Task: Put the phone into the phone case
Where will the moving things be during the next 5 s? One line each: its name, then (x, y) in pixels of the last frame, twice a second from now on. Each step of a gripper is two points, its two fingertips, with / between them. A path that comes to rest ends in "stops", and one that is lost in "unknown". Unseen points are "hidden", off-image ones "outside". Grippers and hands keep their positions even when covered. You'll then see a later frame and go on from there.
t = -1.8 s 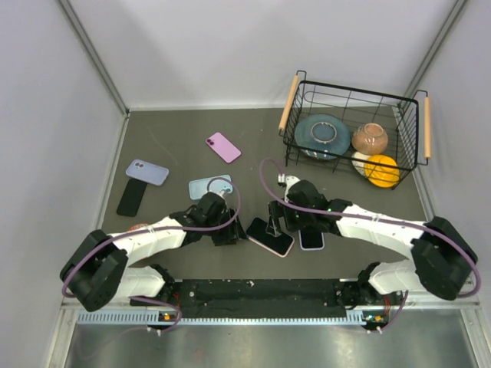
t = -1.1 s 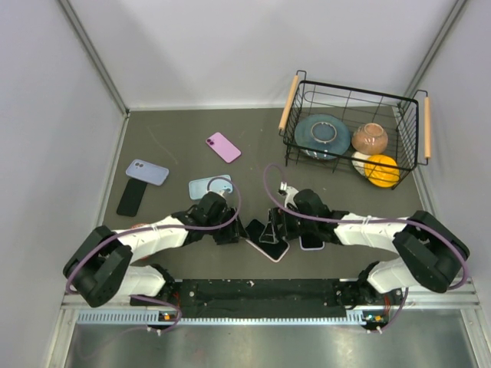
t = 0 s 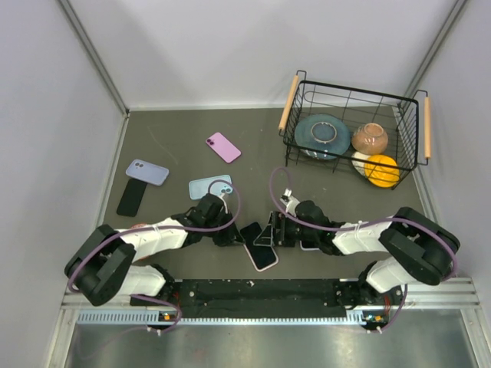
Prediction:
phone in pink case: (259, 246) (256, 247) (257, 244) (259, 240) (261, 238) (261, 238) (259, 233) (257, 231) (256, 235) stops
robot's left gripper: (244, 243)/(245, 243) (244, 246)/(245, 246) (243, 247)/(245, 247) (231, 227)/(243, 224) (245, 222)/(248, 222) (250, 224)/(251, 224) (251, 228)/(254, 228) (255, 232)/(256, 232) (254, 239)/(254, 240) stops
robot's right gripper: (254, 242)/(266, 243) (255, 243)/(259, 244) (259, 245)/(259, 245) (266, 232)/(266, 232) (266, 237)/(266, 237) (266, 240)/(266, 239) (264, 228)/(264, 228) (262, 228)/(264, 226) (258, 219)/(260, 216) stops

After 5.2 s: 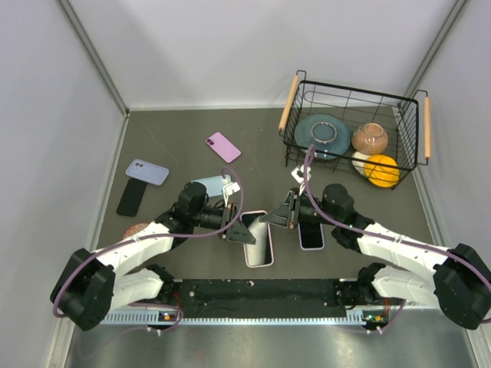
phone in pink case: (257, 238) (267, 234) (273, 228) stops
light blue phone case: (210, 187) (210, 187) (210, 187) (210, 187) (210, 187) (210, 187) (210, 187) (211, 187) (218, 188) (229, 198) (233, 210)
robot's left gripper: (255, 241)/(256, 241) (239, 224)/(253, 223) (218, 217)/(239, 216) (201, 213)/(224, 208) (183, 206)/(205, 192) (182, 199)/(198, 185) (187, 180)/(205, 172) (203, 168)/(220, 171) (208, 177)/(217, 180) (220, 196)/(220, 196) (219, 213)/(227, 209)
robot's right gripper: (261, 217)/(261, 217) (273, 215)/(273, 215) (278, 209)/(278, 209) (280, 210)/(283, 210) (282, 203)/(284, 203) (274, 221)/(275, 221) (279, 224)/(281, 224) (280, 215)/(285, 214) (283, 214)/(288, 213) (284, 214)/(289, 213) (289, 217)/(294, 216)

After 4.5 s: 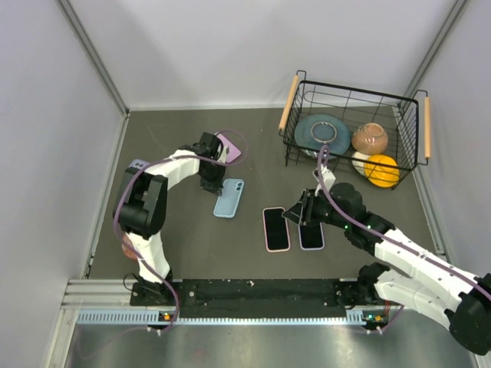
light blue phone case: (229, 198) (233, 210) stops
purple phone: (223, 147) (223, 147) (223, 147) (223, 147) (223, 147) (222, 148) (221, 148) (217, 153) (215, 157) (215, 159) (219, 165)
robot's left gripper: (220, 194)/(220, 194) (219, 213)/(225, 210) (211, 168)/(234, 158) (211, 151)/(231, 141) (214, 153)/(233, 145) (213, 154)/(231, 145) (213, 154)/(229, 147) (208, 160)/(224, 154) (204, 166)/(225, 159) (207, 168)/(223, 163) (214, 180)/(230, 174)
robot's right gripper: (284, 214)/(289, 213) (289, 216)/(294, 215) (288, 219)/(299, 218) (286, 212)/(305, 208) (285, 210)/(305, 205) (287, 210)/(307, 206) (289, 211)/(309, 206) (291, 211)/(311, 206) (295, 211)/(314, 206) (295, 210)/(314, 206) (290, 208)/(308, 208)

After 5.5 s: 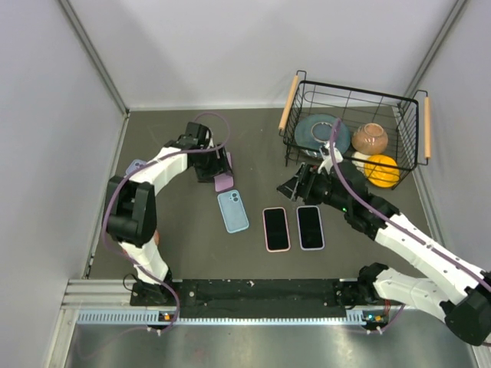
purple phone: (222, 172) (234, 195) (238, 194) (239, 198) (240, 202) (241, 206) (237, 207) (236, 209) stops
robot's left gripper: (217, 181)/(232, 175) (228, 204)/(242, 198) (232, 203)/(245, 198) (226, 203)/(244, 196) (193, 204)/(214, 193) (190, 202)/(202, 192) (208, 206)/(216, 200) (213, 208)/(218, 203) (212, 207)/(217, 203) (207, 209)/(216, 202) (206, 213)/(216, 206)
robot's right gripper: (278, 188)/(292, 189) (256, 183)/(263, 184) (242, 187)/(247, 188) (242, 188)/(242, 188) (242, 190)/(242, 190) (242, 198)/(242, 198) (234, 200)/(234, 200) (227, 207)/(235, 205) (226, 209)/(240, 205) (232, 213)/(253, 203) (230, 216)/(249, 203)

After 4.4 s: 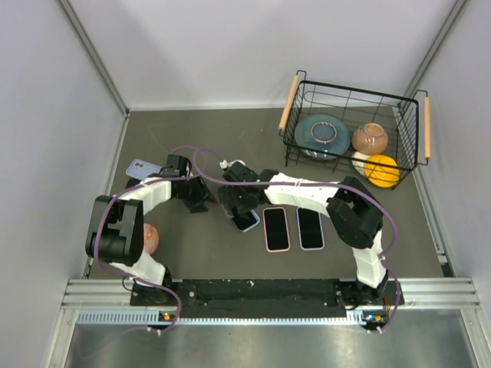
robot's left gripper: (207, 209)/(216, 202) (206, 211)/(216, 204) (206, 214)/(216, 206) (206, 212)/(216, 204) (210, 212)/(218, 207) (216, 214)/(220, 212) (212, 215)/(218, 211) (213, 210)/(221, 205) (221, 209)/(221, 209) stops
robot's right gripper: (230, 215)/(252, 205) (230, 215)/(249, 202) (231, 220)/(249, 206) (231, 218)/(246, 211) (225, 220)/(244, 216) (225, 219)/(244, 216) (225, 217)/(242, 216) (228, 217)/(245, 217) (226, 214)/(242, 215) (229, 209)/(239, 213) (229, 208)/(235, 212)

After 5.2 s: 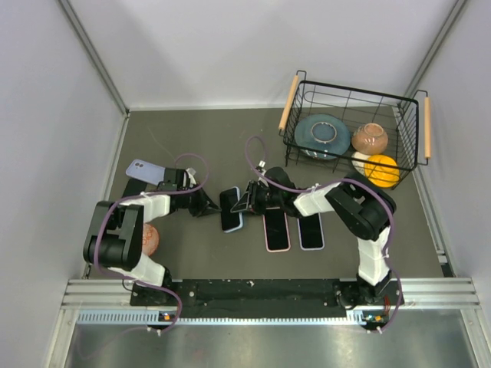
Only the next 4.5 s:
light blue phone case: (231, 209) (230, 199) (233, 197) (236, 197) (238, 198) (239, 198) (239, 197) (238, 192) (237, 189) (238, 183)
purple phone: (230, 209) (229, 198) (233, 197) (236, 197) (238, 198) (239, 198) (239, 197) (238, 192) (237, 189) (238, 183)
robot's left gripper: (222, 210)/(222, 210) (219, 209)/(226, 202) (219, 187)/(226, 181) (226, 183)/(226, 183) (224, 186)/(227, 181) (224, 179)/(225, 177) (223, 179)/(224, 178) (227, 196)/(229, 193) (234, 199)/(235, 198) (232, 207)/(235, 204)
robot's right gripper: (231, 211)/(234, 212) (232, 206)/(232, 206) (239, 193)/(239, 193) (240, 200)/(240, 201) (241, 201)/(241, 201) (244, 201)/(244, 201) (244, 200)/(244, 200) (243, 194)/(243, 194) (241, 189)/(241, 189) (242, 188)/(242, 188)

